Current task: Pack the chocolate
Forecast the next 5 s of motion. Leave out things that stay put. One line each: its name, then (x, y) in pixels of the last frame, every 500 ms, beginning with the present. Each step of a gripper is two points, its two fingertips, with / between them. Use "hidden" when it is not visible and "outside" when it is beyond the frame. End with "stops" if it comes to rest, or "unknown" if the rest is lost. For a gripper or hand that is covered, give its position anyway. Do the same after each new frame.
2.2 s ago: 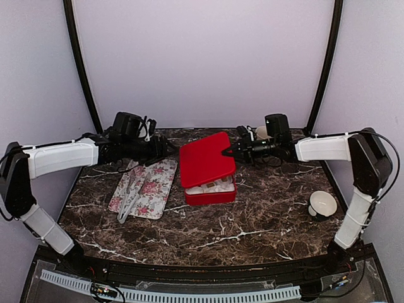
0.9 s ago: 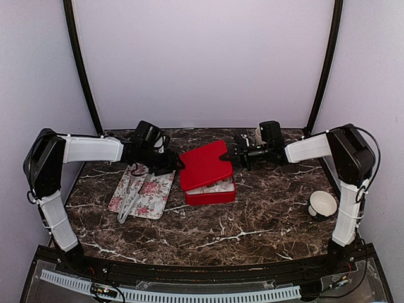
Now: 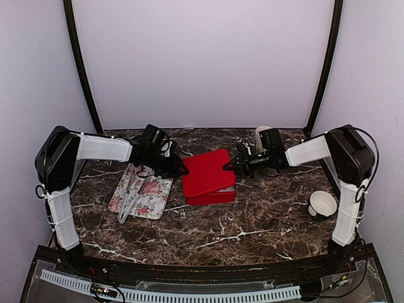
red square tin lid: (208, 172) (208, 175) (209, 175) (204, 177) (201, 185) (198, 193) stops
red tin box of chocolates: (210, 184) (210, 184) (210, 184) (205, 185) (201, 192) (198, 201) stops
robot's left gripper: (180, 175)/(187, 172) (181, 174)/(189, 172) (182, 174)/(192, 171) (182, 174)/(192, 172) (177, 179)/(187, 179) (180, 181)/(190, 183) (181, 182)/(192, 186) (183, 183)/(195, 187) (181, 183)/(196, 188) (174, 167)/(186, 172) (203, 212)/(207, 217)
robot's right gripper: (224, 168)/(225, 170) (227, 160)/(236, 168) (226, 169)/(237, 176) (222, 174)/(228, 178) (216, 192)/(220, 196) (221, 201)/(232, 209) (221, 189)/(230, 204) (216, 199)/(224, 209) (219, 201)/(223, 207) stops

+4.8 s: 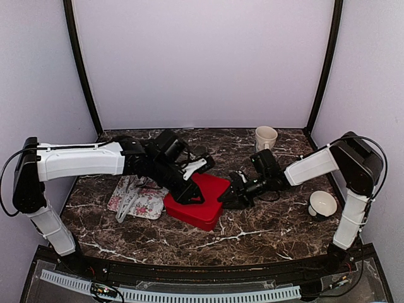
red square tin lid: (198, 196) (197, 196) (197, 196) (197, 196) (197, 196) (198, 196) (201, 197) (206, 200) stops
red tin box of chocolates: (198, 203) (198, 203) (198, 203) (198, 203) (198, 203) (198, 204) (201, 205) (206, 207) stops
robot's left gripper: (198, 195)/(202, 201) (204, 210)/(208, 215) (213, 162)/(219, 166) (220, 176)/(225, 180) (188, 158)/(201, 164) (156, 206)/(165, 209) (165, 213)/(173, 214) (167, 200)/(176, 201) (204, 174)/(210, 178) (225, 210)/(230, 214) (195, 181)/(211, 187)
robot's right gripper: (219, 201)/(223, 206) (219, 202)/(223, 206) (218, 201)/(223, 206) (218, 201)/(223, 206) (235, 174)/(244, 185) (215, 166)/(225, 174) (221, 184)/(226, 188) (231, 202)/(235, 205) (232, 203)/(235, 206) (232, 203)/(235, 206) (235, 204)/(245, 213)

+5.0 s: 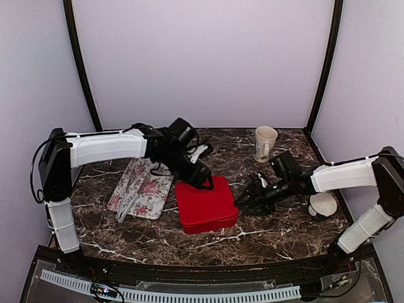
red square tin lid: (206, 200) (204, 200) (203, 200) (201, 201) (200, 201) (198, 196) (197, 195) (200, 199) (203, 202) stops
red tin box of chocolates: (206, 208) (204, 207) (203, 207) (201, 208) (200, 208) (198, 204) (197, 203) (200, 206) (203, 209) stops
robot's left gripper: (195, 181)/(211, 187) (186, 180)/(200, 181) (175, 203)/(186, 203) (175, 207)/(187, 205) (174, 203)/(187, 201) (173, 196)/(191, 198) (169, 182)/(185, 195) (168, 191)/(185, 207) (184, 193)/(193, 219) (207, 215)/(207, 235) (208, 216)/(209, 224)
robot's right gripper: (235, 204)/(245, 213) (229, 219)/(237, 230) (228, 201)/(232, 211) (226, 206)/(227, 212) (223, 207)/(223, 209) (222, 200)/(222, 202) (222, 198)/(222, 200) (226, 201)/(226, 203) (229, 206)/(229, 208) stops

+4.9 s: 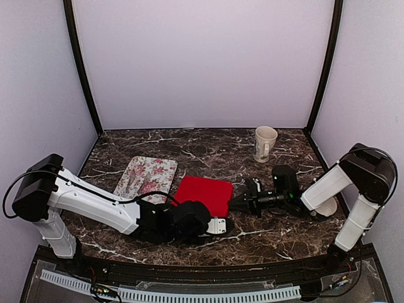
red square tin lid: (203, 201) (203, 201) (185, 198) (184, 198) (184, 198) (184, 198) (184, 198) (187, 198) (178, 179) (185, 157) (207, 135)
robot's left gripper: (208, 215)/(209, 225) (209, 212)/(211, 219) (205, 204)/(207, 209) (189, 167)/(200, 182) (166, 161)/(173, 161) (171, 175)/(177, 173) (174, 182)/(178, 181) (175, 181)/(177, 180) (171, 162)/(172, 161) (180, 135)/(181, 134) (197, 110)/(198, 108)
robot's right gripper: (228, 205)/(229, 206) (228, 201)/(229, 204) (229, 198)/(232, 207) (222, 183)/(226, 193) (220, 194)/(226, 202) (221, 198)/(228, 206) (220, 198)/(227, 206) (220, 198)/(228, 206) (229, 182)/(236, 192) (229, 175)/(234, 185) (230, 160)/(232, 167)

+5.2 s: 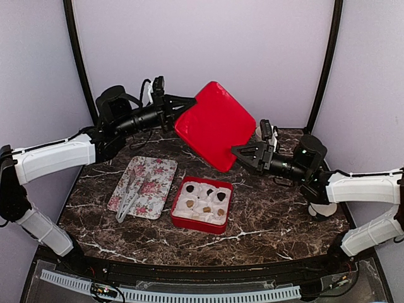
red square tin lid: (215, 126) (209, 125) (203, 127) (188, 169) (187, 187) (193, 189) (199, 191) (203, 195) (207, 201) stops
red tin box of chocolates: (202, 206) (202, 206) (202, 206) (202, 206) (202, 206) (202, 206) (202, 206) (204, 206) (207, 208) stops
robot's left gripper: (195, 103)/(195, 102) (181, 102)/(181, 101) (167, 127)/(168, 114) (138, 151)/(150, 137) (150, 176)/(162, 170) (165, 195)/(177, 192) (175, 193)/(187, 191) (179, 195)/(190, 195) (184, 198)/(194, 199) (187, 198)/(197, 200) (185, 198)/(197, 200)
robot's right gripper: (231, 150)/(231, 156) (233, 131)/(230, 135) (229, 129)/(228, 131) (204, 166)/(204, 168) (201, 183)/(202, 185) (207, 189)/(208, 190) (216, 188)/(217, 190) (221, 191)/(222, 193) (232, 189)/(245, 201) (228, 202)/(239, 212) (231, 205)/(236, 210)

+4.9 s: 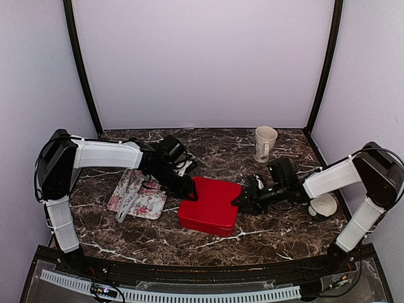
red square tin lid: (211, 202) (203, 205) (199, 206) (197, 206) (196, 206) (199, 207) (206, 209) (206, 206) stops
red tin box of chocolates: (210, 209) (203, 212) (199, 213) (197, 213) (197, 213) (199, 214) (206, 216) (206, 213) stops
robot's left gripper: (186, 198)/(197, 200) (177, 187)/(191, 190) (204, 193)/(208, 199) (216, 224)/(218, 229) (176, 215)/(184, 225) (163, 238)/(171, 243) (166, 222)/(174, 223) (175, 194)/(184, 195) (164, 175)/(171, 178) (176, 209)/(182, 213) (159, 215)/(165, 219)
robot's right gripper: (232, 205)/(237, 210) (226, 206)/(230, 210) (223, 206)/(226, 210) (222, 208)/(225, 211) (224, 192)/(237, 203) (207, 170)/(218, 176) (222, 195)/(229, 200) (221, 219)/(230, 224) (227, 206)/(237, 211) (224, 179)/(235, 184) (223, 186)/(233, 189)

